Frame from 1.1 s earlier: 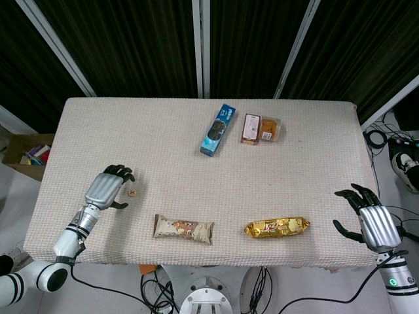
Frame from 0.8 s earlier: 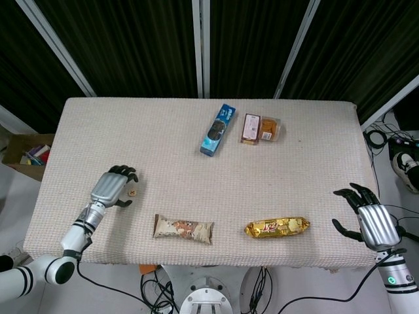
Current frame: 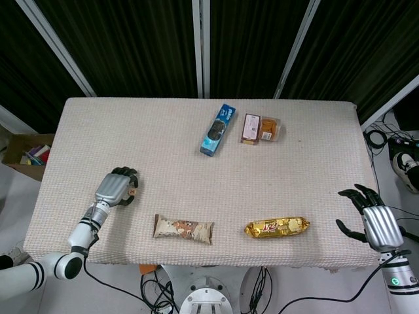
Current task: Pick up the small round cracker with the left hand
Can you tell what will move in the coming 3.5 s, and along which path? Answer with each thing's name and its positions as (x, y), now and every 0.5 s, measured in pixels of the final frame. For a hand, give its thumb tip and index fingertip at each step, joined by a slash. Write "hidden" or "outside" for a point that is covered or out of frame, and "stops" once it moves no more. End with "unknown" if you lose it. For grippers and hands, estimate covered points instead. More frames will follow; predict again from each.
small round cracker: (132, 192) (127, 187) (100, 183) (103, 185) stops
left robot hand: (134, 196)/(136, 187) (128, 191)/(130, 183) (102, 188)/(103, 179) (105, 189)/(106, 181) (106, 190)/(107, 182) (105, 190)/(107, 183) (104, 190)/(106, 178) (54, 192)/(49, 173)
right robot hand: (336, 220)/(338, 193) (337, 219)/(339, 192) (336, 217)/(337, 190) (340, 217)/(342, 189) (340, 217)/(343, 190) (340, 218)/(342, 190) (342, 218)/(345, 190) (349, 217)/(352, 189)

